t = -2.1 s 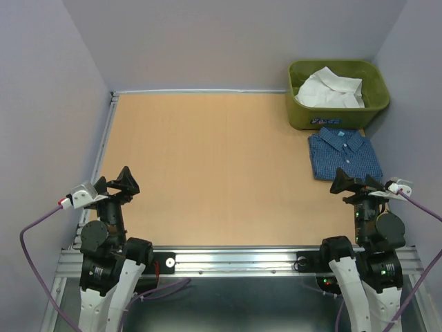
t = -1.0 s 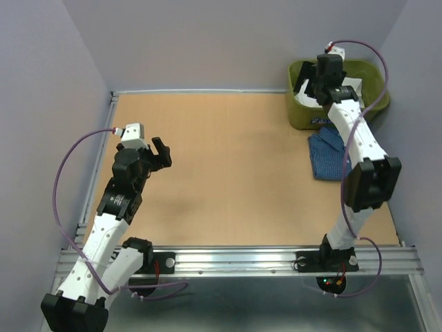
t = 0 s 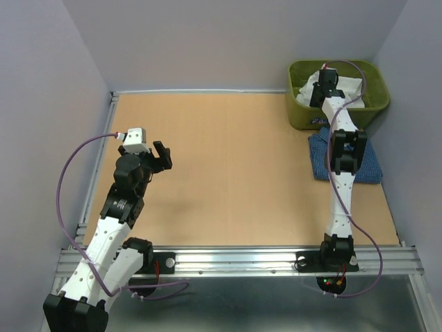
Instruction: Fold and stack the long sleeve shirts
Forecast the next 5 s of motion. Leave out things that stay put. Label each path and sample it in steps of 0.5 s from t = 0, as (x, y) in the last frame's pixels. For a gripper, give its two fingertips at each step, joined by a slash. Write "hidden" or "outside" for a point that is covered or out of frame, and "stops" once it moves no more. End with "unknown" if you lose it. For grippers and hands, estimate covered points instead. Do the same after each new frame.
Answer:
white long sleeve shirt: (330, 91) (328, 78) (300, 46) (230, 71) (204, 167) (204, 169) (203, 171) (206, 172) (214, 173) (224, 171) (223, 171)
robot's left gripper: (147, 150)/(168, 148) (147, 150)/(168, 148) (144, 149)/(165, 147) (137, 150)/(159, 147) (134, 150)/(156, 147) (155, 163)/(174, 159) (172, 168)/(187, 162) (183, 177)/(194, 170) (176, 160)/(187, 154) (171, 147)/(179, 143) (190, 151)/(203, 148)
robot's right gripper: (313, 104)/(318, 105) (321, 88)/(321, 88) outside (219, 29)/(219, 29) (242, 132)/(261, 127) (249, 164)/(268, 162) (245, 177)/(262, 180) (245, 183)/(247, 184) (261, 186)/(261, 186) (275, 188)/(275, 188) (273, 182)/(273, 182)

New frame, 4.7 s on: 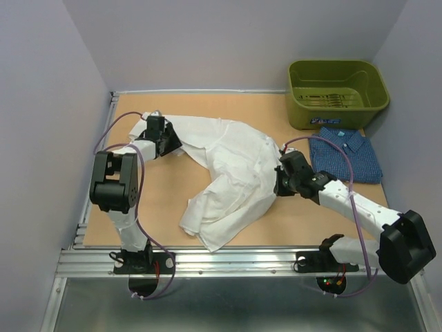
white long sleeve shirt: (224, 172) (222, 171) (226, 163) (223, 157) (208, 156) (208, 156) (207, 155) (203, 151) (206, 149) (218, 153) (220, 154)
robot's left gripper: (172, 149)/(182, 144) (201, 180)/(214, 177) (197, 187)/(211, 185) (173, 153)/(190, 150) (167, 161)/(183, 159) (217, 178)/(233, 181) (234, 186)/(251, 188) (206, 183)/(217, 181) (184, 172)/(192, 170) (153, 155)/(163, 152) (187, 182)/(202, 179)
robot's right gripper: (276, 189)/(276, 189) (273, 183)/(273, 183) (272, 165)/(272, 165) (229, 120)/(229, 120) (187, 162)/(203, 155) (256, 143)/(272, 144) (241, 160)/(254, 157) (239, 163)/(240, 162) (247, 167)/(247, 167) (261, 146)/(261, 146) (262, 148)/(262, 148)

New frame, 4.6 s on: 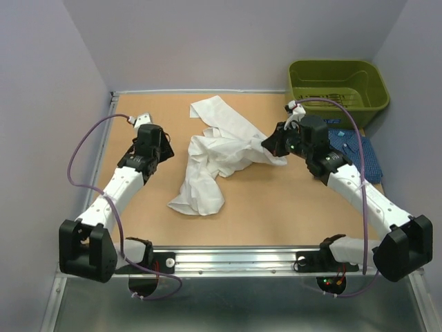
white long sleeve shirt: (220, 154) (220, 154) (220, 154) (209, 146) (197, 123) (199, 110) (204, 152) (210, 163) (213, 168) stops
robot's left gripper: (156, 154)/(169, 149) (186, 188)/(201, 184) (195, 191)/(197, 190) (142, 140)/(142, 140) (76, 97)/(76, 97) outside (92, 80)/(92, 80) (120, 110)/(137, 105) (201, 161)/(221, 163) (225, 217)/(242, 227) (227, 221)/(236, 227)
robot's right gripper: (261, 143)/(261, 143) (262, 148)/(262, 148) (263, 147)/(263, 147) (279, 120)/(279, 120) (320, 76)/(320, 76) (382, 50)/(382, 50) (296, 57)/(296, 57) (256, 107)/(274, 102) (263, 131)/(285, 130) (269, 159)/(291, 159) (271, 159)/(292, 159)

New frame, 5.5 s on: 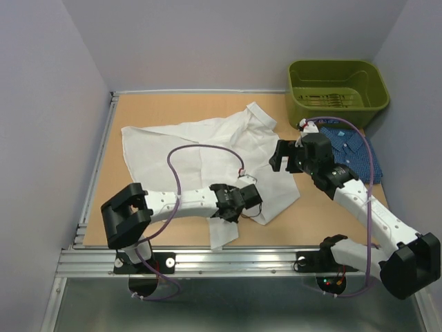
white long sleeve shirt: (213, 167) (209, 160) (205, 154) (205, 154) (205, 153) (205, 153) (203, 150) (200, 146) stops
robot's left gripper: (228, 212)/(228, 212) (139, 55)/(149, 53) (149, 103)/(171, 99) (166, 164)/(187, 161) (167, 182)/(187, 180) stops
robot's right gripper: (272, 159)/(293, 159) (272, 159)/(293, 158) (271, 165)/(292, 166) (274, 184)/(295, 188) (276, 193)/(296, 197) (285, 195)/(290, 196) (287, 183)/(287, 183) (236, 141)/(238, 141) (242, 158)/(255, 155) (276, 159)/(289, 160) (273, 165)/(278, 165)

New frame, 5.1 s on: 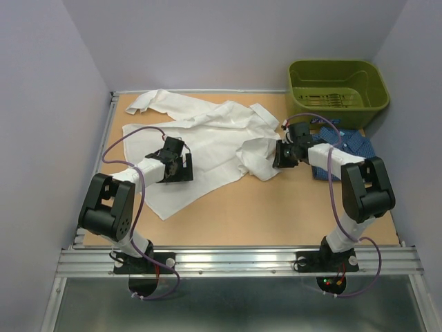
white long sleeve shirt: (198, 146) (199, 146) (203, 146) (210, 153) (211, 154) (211, 155) (213, 161) (213, 167) (213, 173) stops
robot's left gripper: (168, 180)/(188, 179) (168, 180)/(188, 179) (168, 180)/(188, 179) (164, 170)/(185, 167) (170, 162)/(190, 159) (179, 171)/(198, 168) (184, 193)/(202, 189) (177, 186)/(197, 180) (175, 118)/(192, 110) (190, 130)/(204, 124) (189, 129)/(203, 123)
robot's right gripper: (273, 166)/(276, 166) (277, 167)/(277, 167) (310, 154)/(310, 154) (311, 170)/(330, 173) (276, 154)/(290, 156) (258, 158)/(270, 160) (267, 178)/(280, 181) (277, 185)/(292, 187) (256, 175)/(270, 175) (248, 177)/(262, 176) (245, 183)/(258, 182)

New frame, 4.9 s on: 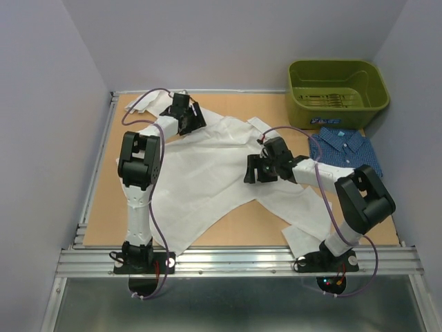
white long sleeve shirt: (213, 176) (209, 176) (209, 175) (209, 175) (209, 175) (211, 171) (207, 169) (203, 168) (203, 168) (204, 167) (211, 164)
robot's left gripper: (191, 131)/(204, 125) (179, 118)/(193, 112) (181, 107)/(196, 103) (165, 109)/(182, 100) (161, 172)/(179, 163) (161, 157)/(178, 149) (167, 137)/(185, 133) (148, 145)/(167, 137) (138, 191)/(155, 178) (140, 190)/(157, 178) (147, 188)/(163, 177)
robot's right gripper: (244, 181)/(257, 180) (248, 187)/(261, 187) (247, 189)/(260, 189) (250, 175)/(265, 172) (254, 174)/(270, 170) (255, 186)/(270, 184) (240, 199)/(255, 198) (235, 192)/(251, 188) (259, 175)/(270, 173) (247, 161)/(257, 160) (266, 157)/(276, 157)

